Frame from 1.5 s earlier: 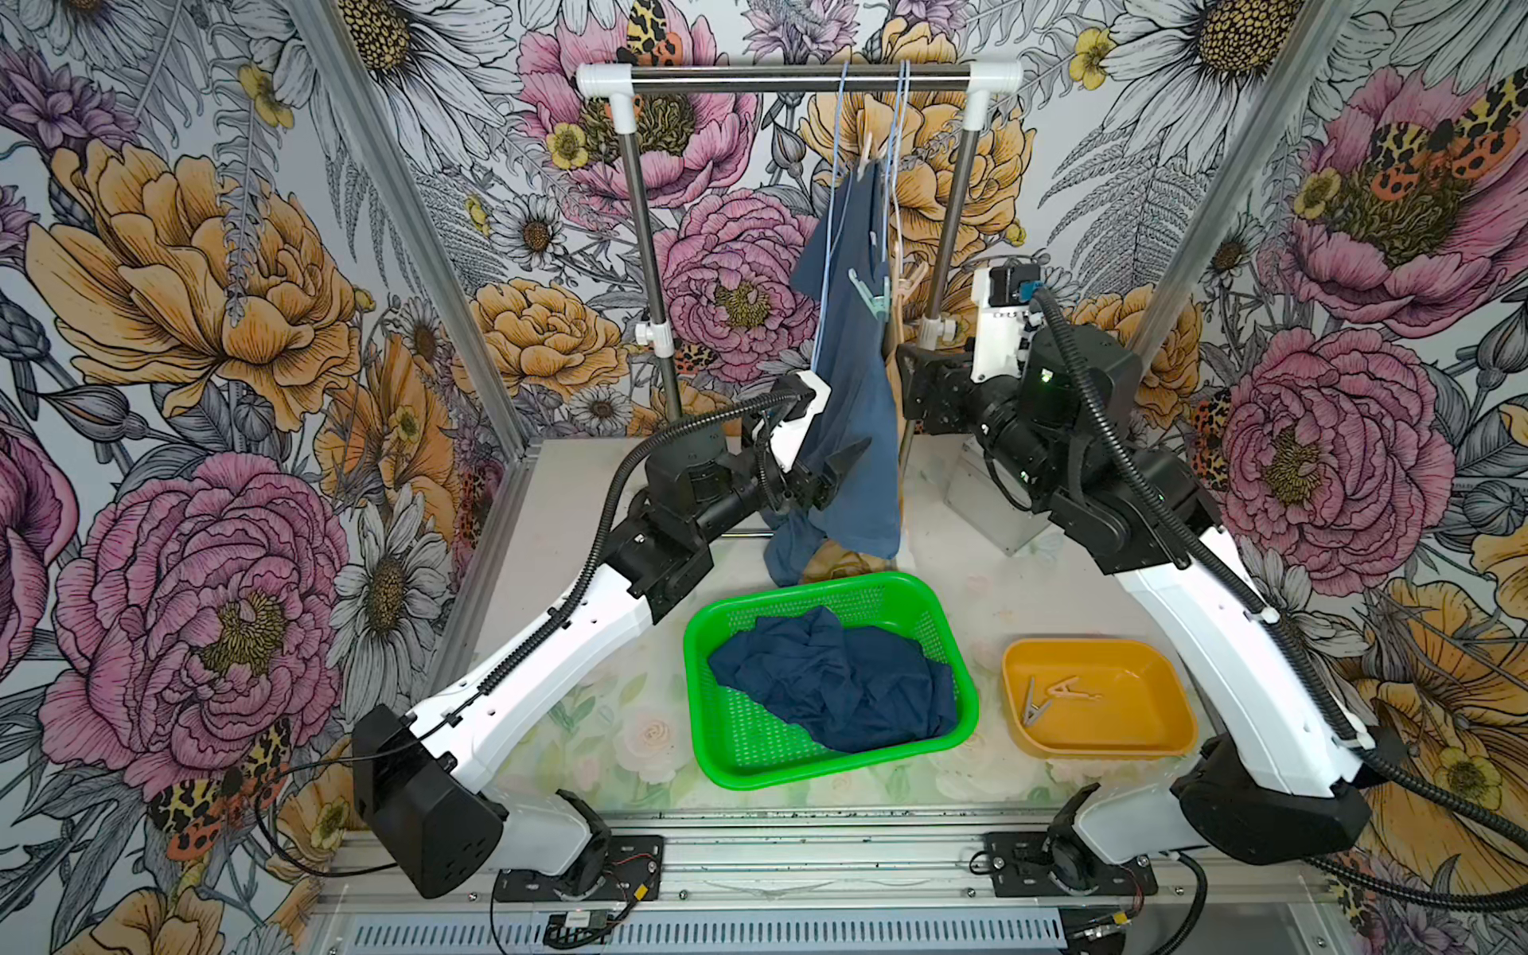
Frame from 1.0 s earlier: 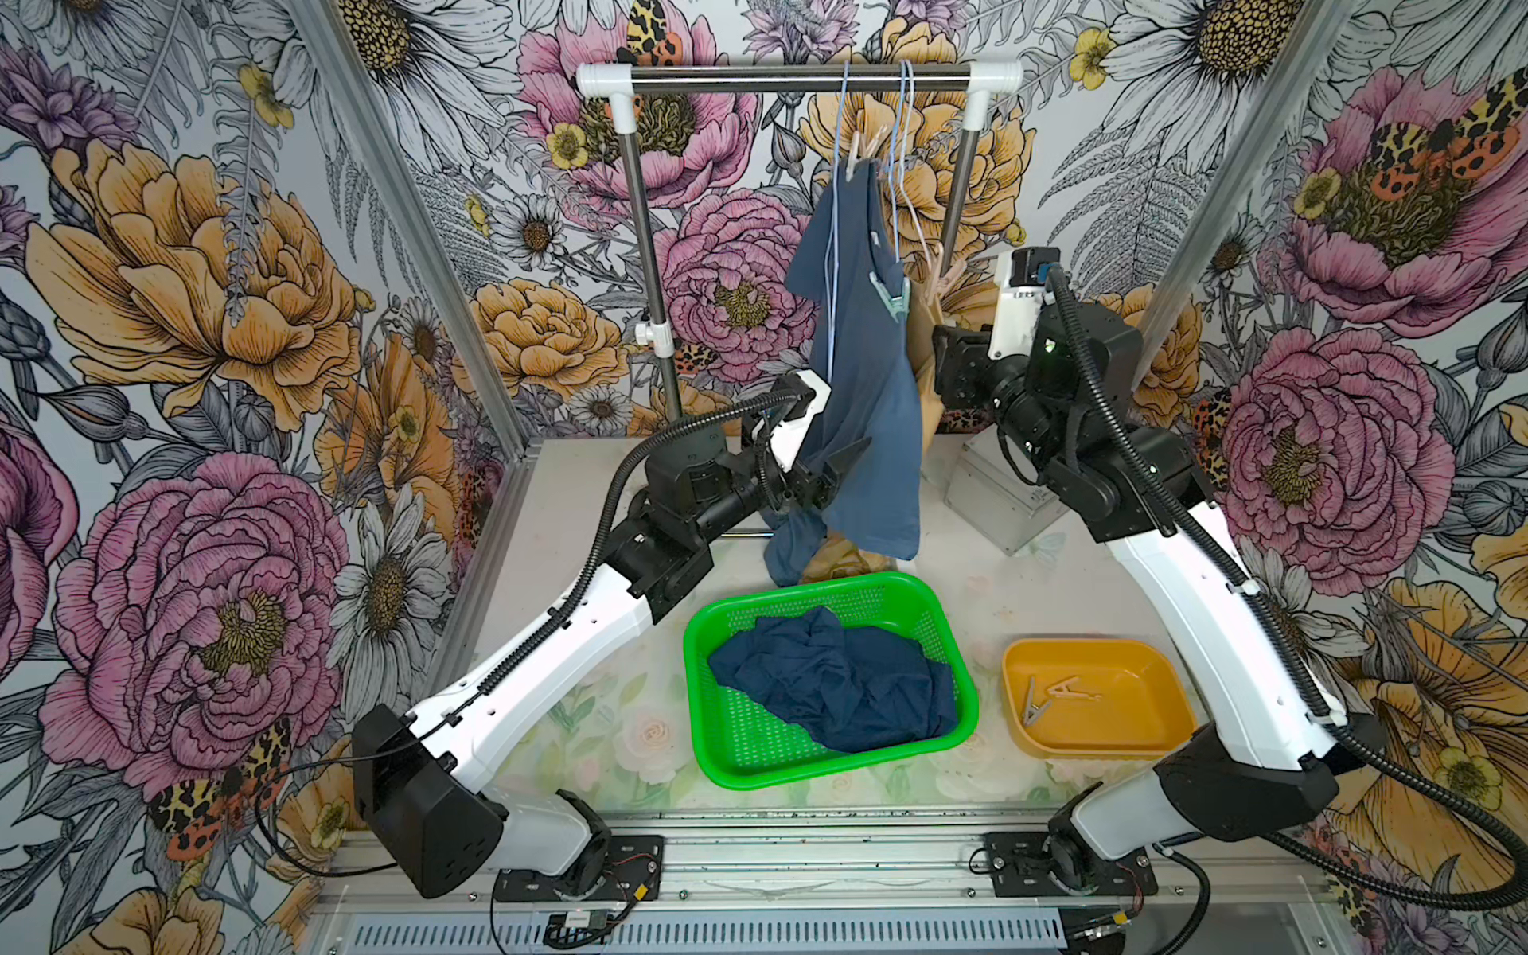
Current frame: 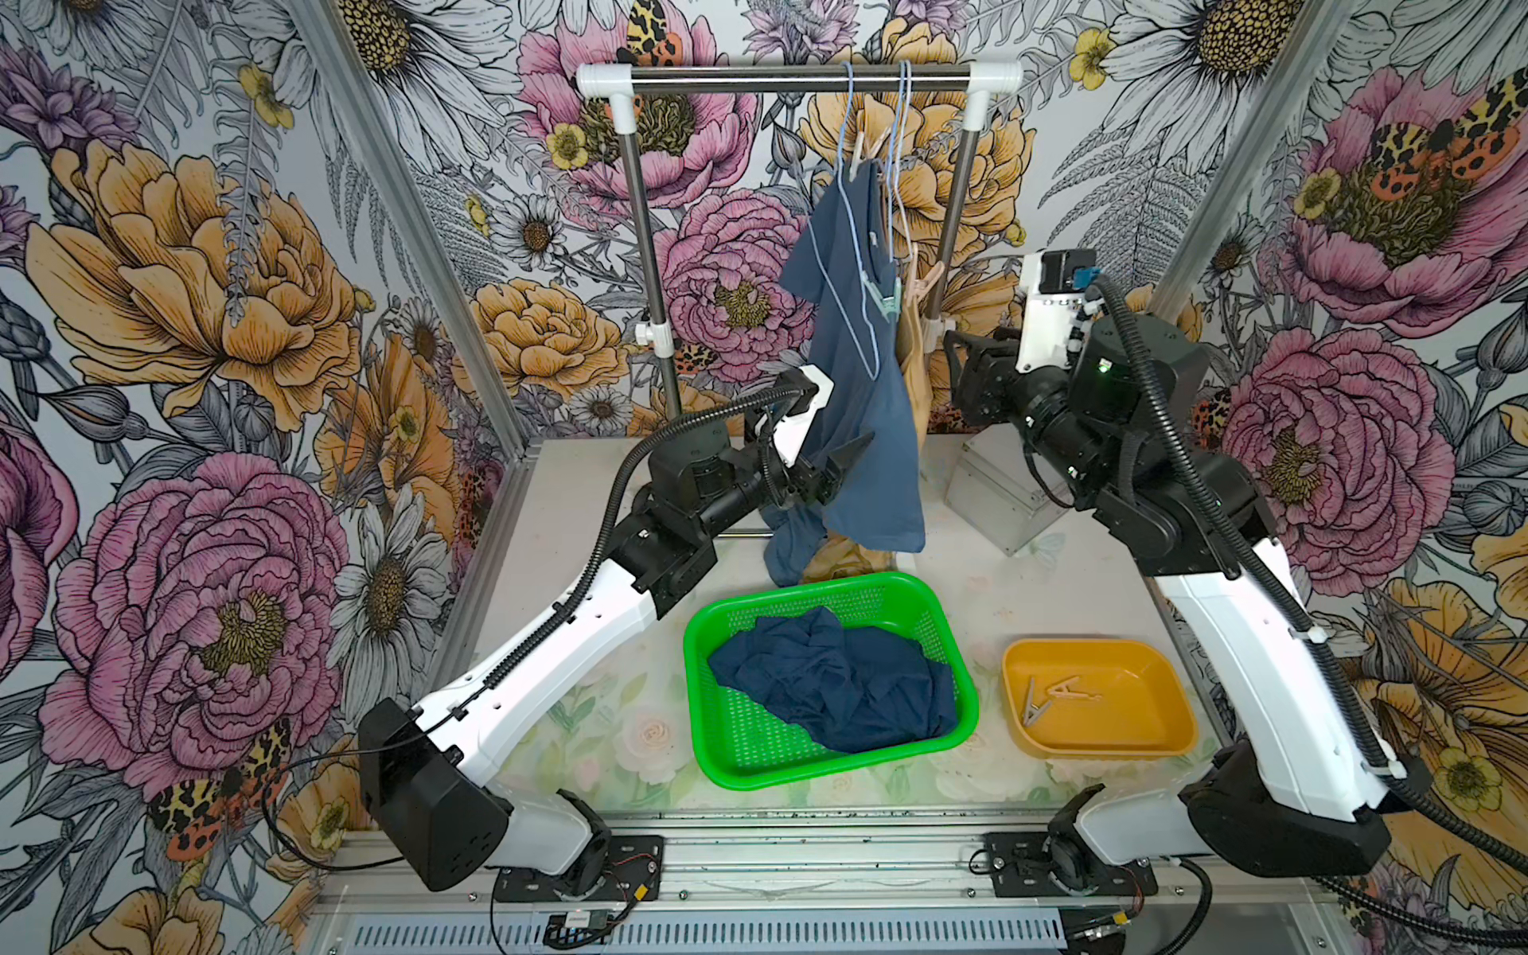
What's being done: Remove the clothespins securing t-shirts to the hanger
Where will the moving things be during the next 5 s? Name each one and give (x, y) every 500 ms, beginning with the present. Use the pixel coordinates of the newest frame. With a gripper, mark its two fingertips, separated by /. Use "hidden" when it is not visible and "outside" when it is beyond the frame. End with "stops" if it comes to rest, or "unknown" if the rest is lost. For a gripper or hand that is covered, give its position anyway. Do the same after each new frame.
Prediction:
tan printed t-shirt: (900, 406) (903, 402) (906, 398) (910, 394) (922, 377) (941, 349) (977, 356) (1021, 392) (1158, 394) (1201, 377) (1031, 426)
white wire hanger: (907, 196) (917, 193) (926, 189) (936, 186) (946, 183) (972, 166) (1033, 175) (1110, 207) (1366, 179) (1421, 148) (1177, 195)
beige clothespin: (926, 279) (936, 276) (945, 273) (955, 270) (969, 261) (1006, 246) (1084, 277) (1179, 342) (1435, 396) (1488, 434) (1317, 421)
pink clothespin: hidden hidden hidden (898, 167) (901, 152) (923, 127) (970, 125) (1028, 141) (1215, 43) (1187, 9) (953, 89)
robot's left gripper: (824, 391)/(871, 435) (824, 390)/(871, 435) (830, 368)/(881, 417) (816, 251)/(880, 303) (833, 182)/(897, 222) (832, 183)/(893, 217) (842, 192)/(901, 227) (852, 233)/(910, 273) (816, 286)/(874, 329) (772, 369)/(829, 410) (721, 399)/(780, 433)
robot's right gripper: (949, 336)/(996, 333) (910, 336)/(960, 331) (918, 320)/(945, 319) (941, 312)/(944, 312) (955, 305)/(959, 305) (974, 291)/(978, 290) (1041, 325)/(1044, 325) (1085, 393)/(1088, 392) (1288, 415)/(1293, 415) (1425, 444)/(1429, 442) (1160, 427)/(1163, 424)

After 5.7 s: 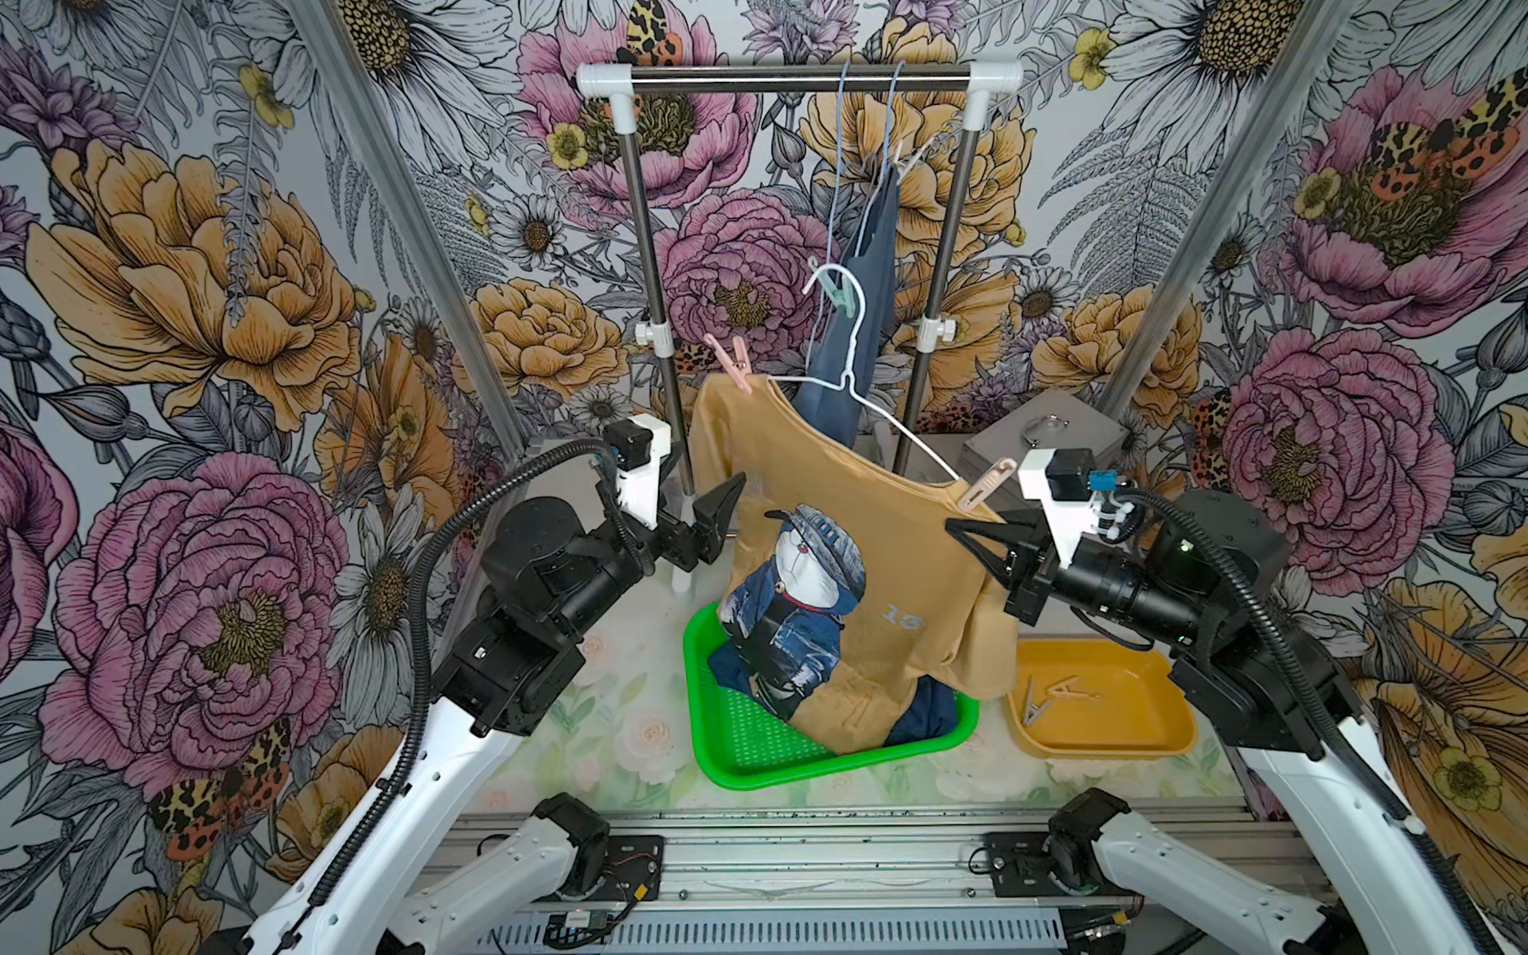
tan printed t-shirt: (848, 568) (845, 606) (843, 628) (843, 636) (844, 650) stops
white wire hanger: (848, 394) (828, 449) (817, 482) (807, 498) (790, 524) stops
beige clothespin: (988, 482) (959, 523) (941, 548) (926, 563) (899, 587) (890, 591) (888, 592) (888, 592) (895, 589) hidden hidden
pink clothespin: (731, 363) hidden hidden hidden hidden hidden hidden hidden hidden (685, 485) (690, 482)
robot's left gripper: (683, 447)/(741, 476) (748, 442)/(800, 474) (802, 435)/(823, 449) (814, 450)/(817, 452) (792, 492)/(795, 494) (790, 491)/(792, 493) (790, 492)/(793, 494) (790, 492)/(793, 494) (790, 492)/(793, 494) (794, 494)/(797, 496) (802, 496)/(805, 498)
robot's right gripper: (948, 521)/(950, 519) (918, 576)/(919, 574) (916, 584)/(917, 582) (911, 598)/(926, 568) (914, 608)/(950, 544) (880, 609)/(921, 560) (875, 606)/(899, 577) (877, 603)/(898, 577) (884, 593)/(893, 580) (900, 573)/(909, 561) (1036, 614)/(1046, 604)

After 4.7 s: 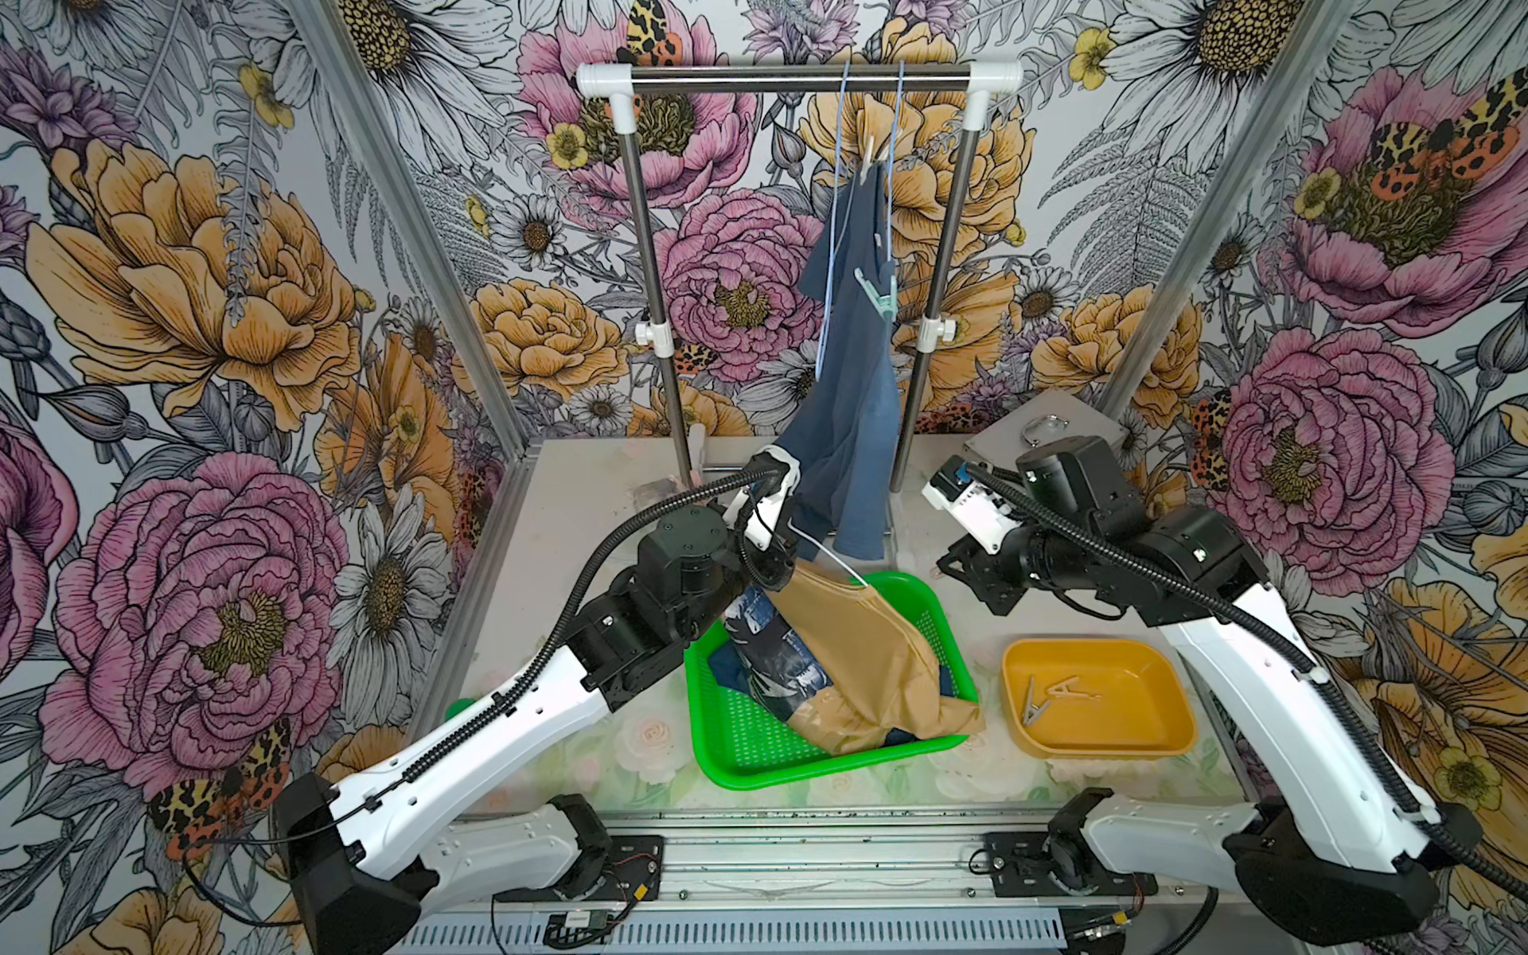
tan printed t-shirt: (845, 654) (845, 654) (845, 654) (846, 654) (848, 653) (854, 645) (859, 635) (859, 635) (860, 635) (862, 629) (864, 598)
white wire hanger: (788, 530) (795, 533) (800, 540) (802, 540) (813, 539) (841, 537) (859, 513) (859, 513) (860, 513) (864, 503) (883, 458)
pink clothespin: (685, 485) (697, 483) (711, 485) (713, 485) (722, 483) (750, 473) hidden hidden hidden hidden (747, 425)
robot's left gripper: (795, 494)/(797, 496) (807, 501)/(810, 503) (813, 508)/(815, 510) (815, 509)/(818, 511) (831, 512)/(833, 514) (862, 503)/(864, 506) (875, 475)/(878, 477) (875, 478)/(877, 480) (872, 477)/(876, 479) (840, 473)/(873, 493) (659, 453)/(712, 479)
robot's right gripper: (943, 564)/(953, 553) (1063, 641)/(1073, 631) (1080, 702)/(1090, 693) (1063, 716)/(1086, 694) (1070, 650)/(1101, 627) (1020, 528)/(1070, 499) (905, 535)/(938, 497) (859, 510)/(879, 485) (844, 504)/(853, 491) (845, 500)/(846, 498) (858, 453)/(860, 450)

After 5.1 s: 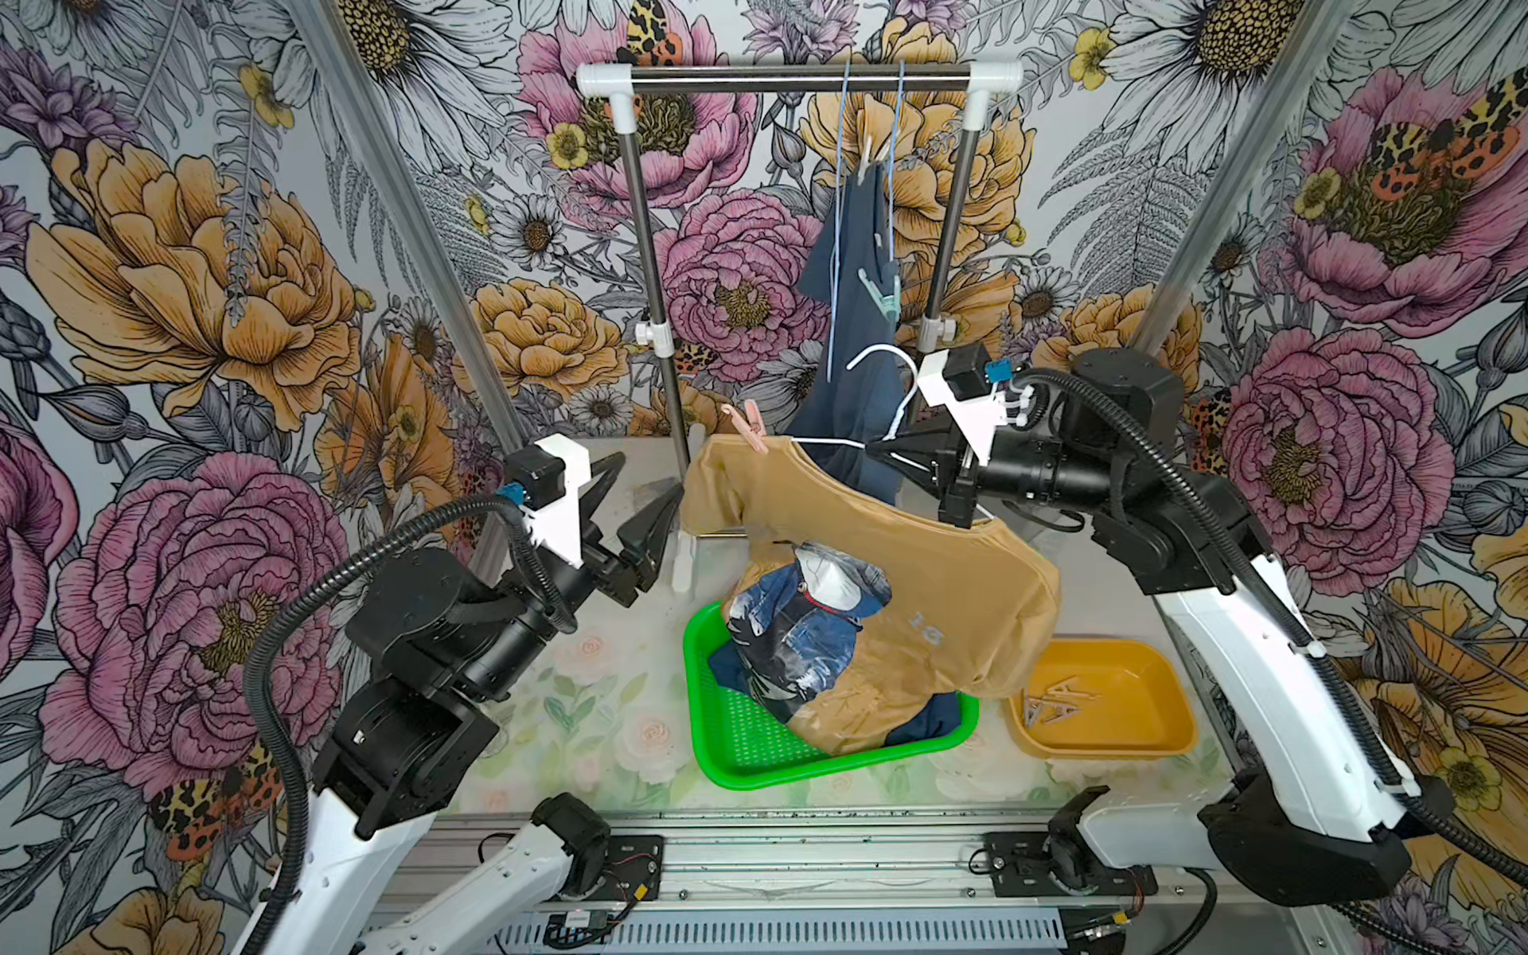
tan printed t-shirt: (864, 590) (879, 659) (888, 664) (888, 664) (887, 662) (885, 660) (880, 658) (865, 656) (847, 664) stops
white wire hanger: (888, 446) (876, 568) (876, 623) (872, 629) (869, 623) (866, 614) (857, 599) (823, 573) (814, 591) (828, 594) (830, 594)
pink clothespin: (747, 425) (769, 568) (781, 621) (779, 633) (773, 625) (767, 612) (753, 599) (718, 590) (723, 592) (755, 602) (762, 598)
robot's left gripper: (631, 457)/(686, 487) (692, 538)/(733, 588) (733, 605)/(752, 666) (761, 617)/(766, 674) (779, 617)/(781, 657) (783, 630)/(784, 646) (731, 586)/(736, 603) (708, 577)/(716, 598) (723, 586)/(734, 610) (753, 596)/(765, 617) (767, 587)/(782, 604)
robot's right gripper: (868, 447)/(870, 445) (863, 569)/(863, 566) (870, 622)/(870, 618) (867, 633)/(867, 630) (866, 631)/(866, 628) (867, 630)/(867, 627) (856, 599)/(856, 595) (798, 547)/(799, 544) (798, 598)/(800, 596) (829, 617)/(850, 597) (862, 642)/(895, 597)

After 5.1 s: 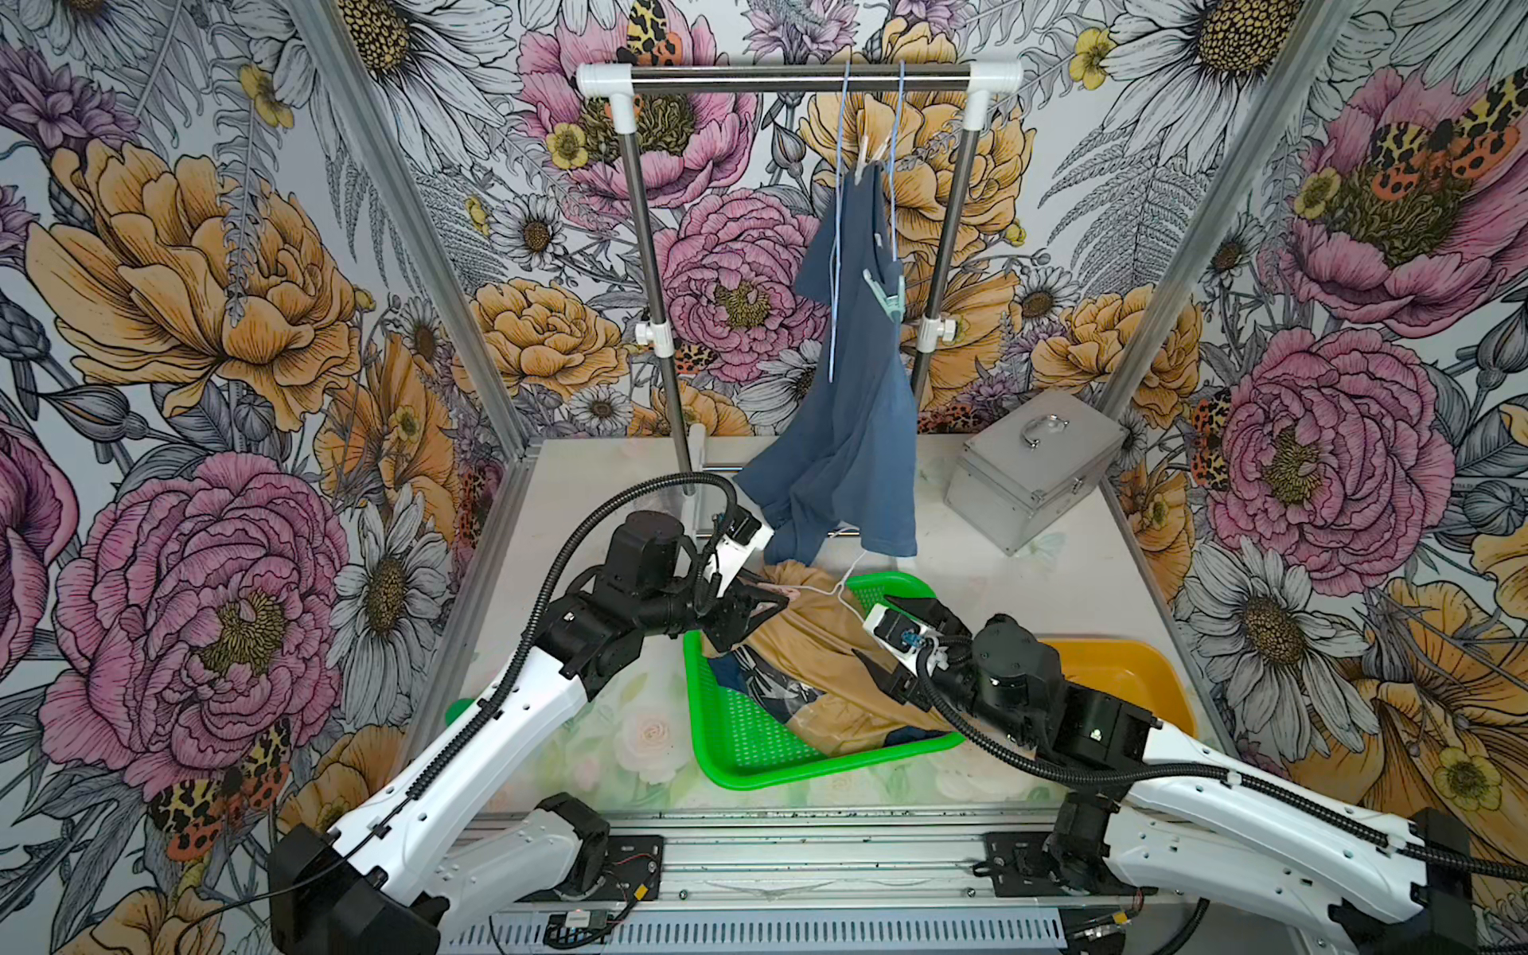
pink clothespin: (764, 597) (766, 592) (766, 592) hidden hidden hidden hidden hidden hidden (1053, 726) (1053, 723)
robot's left gripper: (771, 587)/(785, 602) (777, 578)/(790, 588) (778, 579)/(792, 589) (779, 578)/(793, 589) (770, 564)/(798, 586) (835, 571)/(864, 607) (927, 600)/(954, 641) (971, 612)/(996, 652) (964, 623)/(989, 662) (950, 609)/(977, 648) (876, 547)/(906, 584)
robot's right gripper: (856, 648)/(887, 599) (799, 625)/(818, 580) (777, 603)/(787, 573) (782, 589)/(786, 578) (817, 577)/(821, 567) (922, 585)/(927, 575) (1032, 648)/(1039, 640) (1047, 707)/(1054, 699) (1045, 720)/(1054, 711) (1043, 704)/(1066, 683) (1057, 565)/(1094, 551)

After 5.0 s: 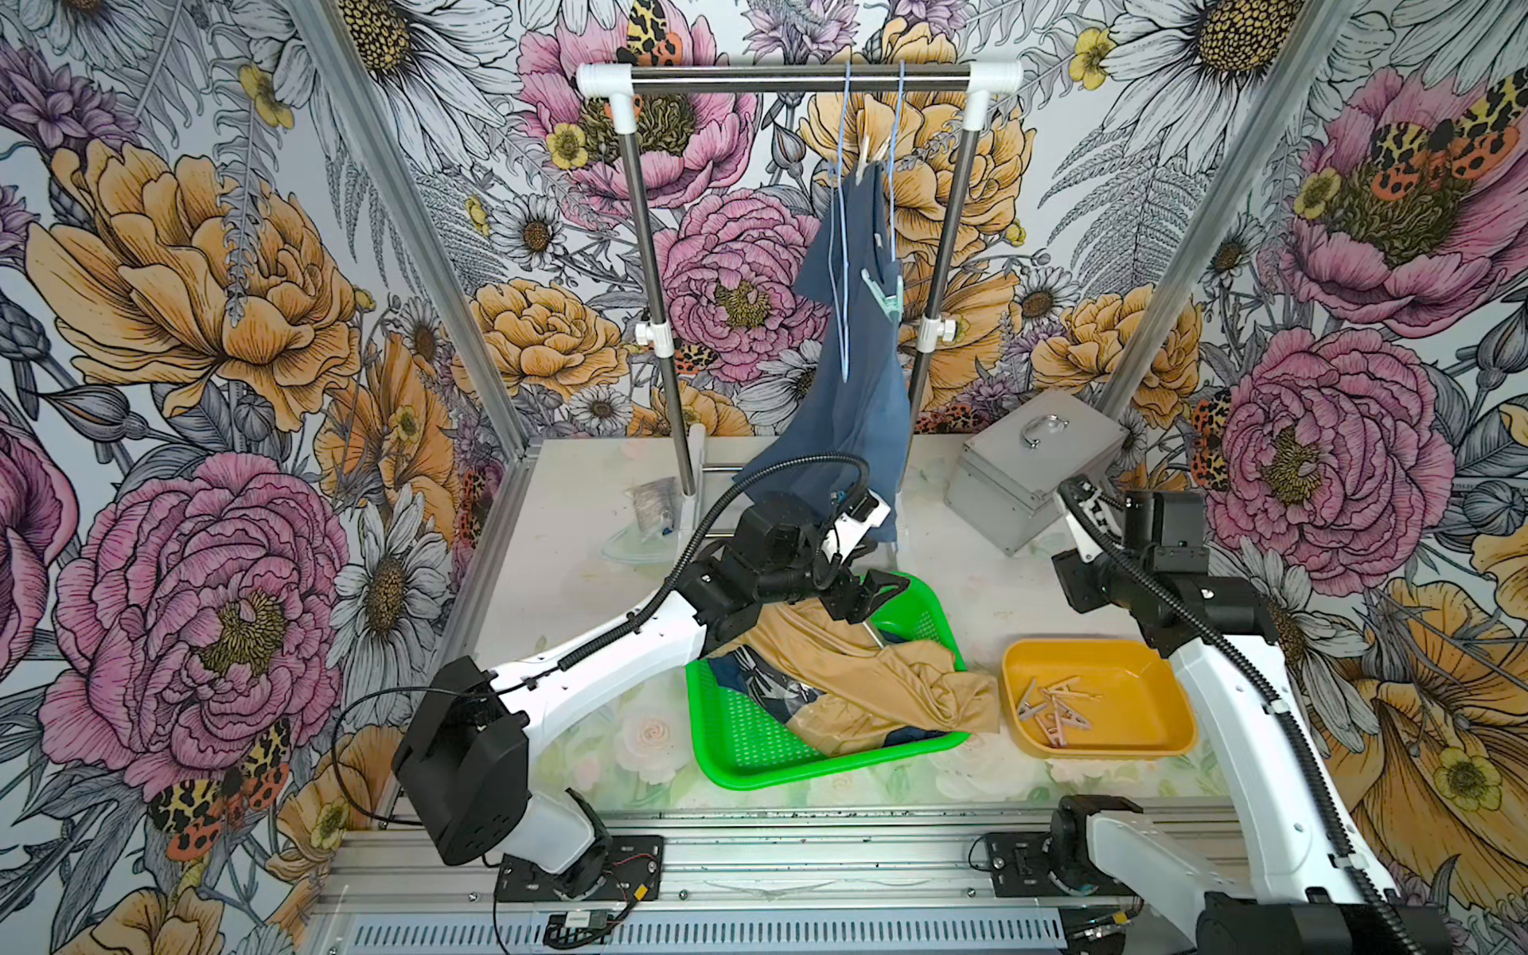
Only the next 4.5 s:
white wire hanger: (831, 599) (831, 599) (831, 599) (828, 600) (824, 604) (819, 612) (835, 612) (868, 596) (902, 583) (914, 591)
robot's left gripper: (876, 547)/(906, 584) (787, 537)/(820, 567) (722, 555)/(758, 580) (705, 561)/(742, 584) (706, 563)/(743, 586) (703, 567)/(740, 591) (700, 548)/(738, 582) (694, 533)/(731, 572) (704, 532)/(736, 579) (748, 566)/(754, 580)
robot's right gripper: (1057, 565)/(1094, 551) (937, 554)/(972, 555) (838, 581)/(861, 580) (823, 589)/(835, 589) (824, 600)/(828, 599) (804, 595)/(805, 595) (830, 608)/(831, 607) (853, 573)/(855, 572) (887, 581)/(889, 580) (898, 588)/(900, 586)

